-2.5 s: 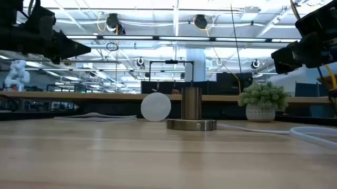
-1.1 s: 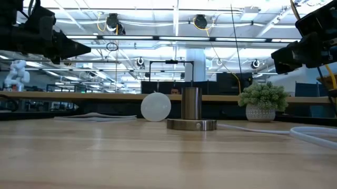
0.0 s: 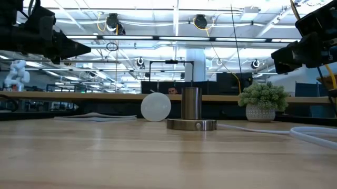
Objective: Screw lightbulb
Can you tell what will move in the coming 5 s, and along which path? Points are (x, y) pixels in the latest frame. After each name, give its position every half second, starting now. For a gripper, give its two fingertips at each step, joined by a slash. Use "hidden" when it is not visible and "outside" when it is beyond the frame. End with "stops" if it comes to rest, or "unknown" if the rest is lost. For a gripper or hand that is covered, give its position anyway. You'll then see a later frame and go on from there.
robot's left gripper: (90, 50)/(90, 50) (90, 50)/(90, 50) (90, 50)/(90, 50) (90, 50)/(90, 50) (90, 50)/(90, 50) (90, 50)/(90, 50) (90, 49)/(90, 49) (90, 53)/(91, 47) (93, 48)/(95, 41) (128, 61)/(132, 62) (144, 92)/(148, 94)

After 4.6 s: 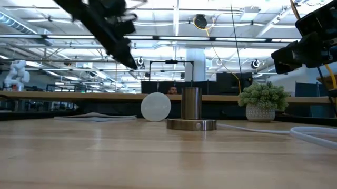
white light bulb: (156, 107) (157, 107) (168, 107) (171, 108) (172, 108) (175, 108) (179, 108) (180, 86) (173, 36) (155, 2) (159, 4)
robot's left gripper: (134, 68)/(138, 69) (145, 97)/(149, 99) (154, 99)/(155, 94) (160, 87)/(158, 89) (165, 98)/(164, 101) (166, 106)/(165, 108) (170, 114)/(170, 116) (170, 104)/(171, 104) (167, 30)/(168, 26) (147, 15)/(145, 6) (162, 20)/(163, 13)

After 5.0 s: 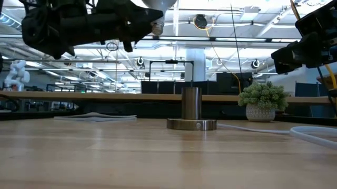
white light bulb: (159, 4) (165, 10) (168, 14) (174, 17) (200, 30) (210, 35) (207, 37) (204, 39) (198, 43) (189, 43) (185, 42)
robot's left gripper: (162, 20)/(163, 13) (166, 29)/(167, 22) (167, 35)/(168, 28) (167, 38)/(168, 32) (200, 53)/(203, 46) (205, 60)/(208, 53) (205, 62)/(208, 56) (204, 62)/(208, 55) (204, 65)/(208, 60) (202, 68)/(205, 65) (191, 75)/(194, 72)
robot's right gripper: (273, 56)/(273, 56) (271, 52)/(271, 52) (260, 5)/(260, 5) (256, 79)/(256, 79) (227, 63)/(227, 63) (220, 70)/(220, 72) (216, 61)/(215, 70) (209, 45)/(208, 55) (209, 46)/(207, 55) (199, 49)/(199, 57) (200, 50)/(200, 58)

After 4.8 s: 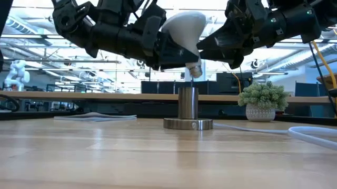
white light bulb: (185, 37) (185, 48) (188, 54) stops
robot's left gripper: (195, 63)/(198, 59) (191, 74)/(193, 71) (191, 82)/(194, 80) (191, 82)/(194, 80) (192, 81)/(194, 79) (192, 82)/(194, 79) (191, 82)/(194, 80) (191, 83)/(194, 79) (190, 79)/(193, 76) (185, 82)/(188, 79) (183, 86)/(187, 81)
robot's right gripper: (199, 47)/(199, 55) (200, 52)/(201, 61) (202, 56)/(202, 64) (203, 59)/(203, 67) (203, 59)/(203, 67) (203, 59)/(203, 67) (203, 59)/(203, 67) (203, 59)/(203, 67) (203, 59)/(204, 67) (203, 59)/(204, 68) (206, 66)/(207, 74)

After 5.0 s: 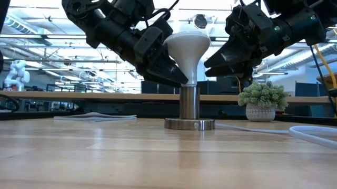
robot's left gripper: (183, 86)/(187, 81) (183, 83)/(187, 77) (183, 85)/(186, 76) (181, 88)/(185, 78) (173, 88)/(175, 80) (152, 95)/(157, 88) (149, 102)/(154, 98) (165, 77)/(165, 77) (167, 72)/(167, 72) (181, 74)/(181, 74) (182, 74)/(182, 74)
robot's right gripper: (206, 66)/(207, 74) (206, 67)/(207, 75) (206, 66)/(207, 75) (206, 67)/(207, 75) (208, 71)/(209, 78) (227, 86)/(226, 90) (227, 87)/(227, 87) (222, 98)/(222, 98) (214, 81)/(214, 81) (198, 80)/(198, 80) (199, 80)/(199, 80)

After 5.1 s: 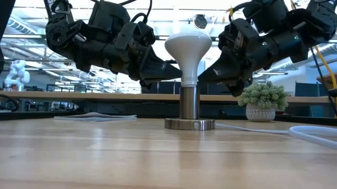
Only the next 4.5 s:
white light bulb: (189, 55) (189, 55) (189, 55) (189, 55) (190, 55) (187, 61) (123, 90) (59, 97) (40, 96) (30, 95)
robot's left gripper: (182, 74)/(182, 74) (182, 74)/(182, 74) (182, 74)/(182, 74) (182, 74)/(182, 74) (182, 74)/(182, 74) (182, 75)/(182, 75) (182, 76)/(182, 76) (170, 70)/(170, 70) (167, 46)/(167, 43) (169, 44)/(169, 25)
robot's right gripper: (199, 79)/(199, 79) (199, 79)/(199, 79) (199, 78)/(199, 78) (200, 81)/(200, 81) (199, 76)/(199, 76) (201, 75)/(201, 75) (200, 75)/(200, 75) (210, 81)/(210, 81) (216, 89)/(216, 89) (216, 89)/(216, 89)

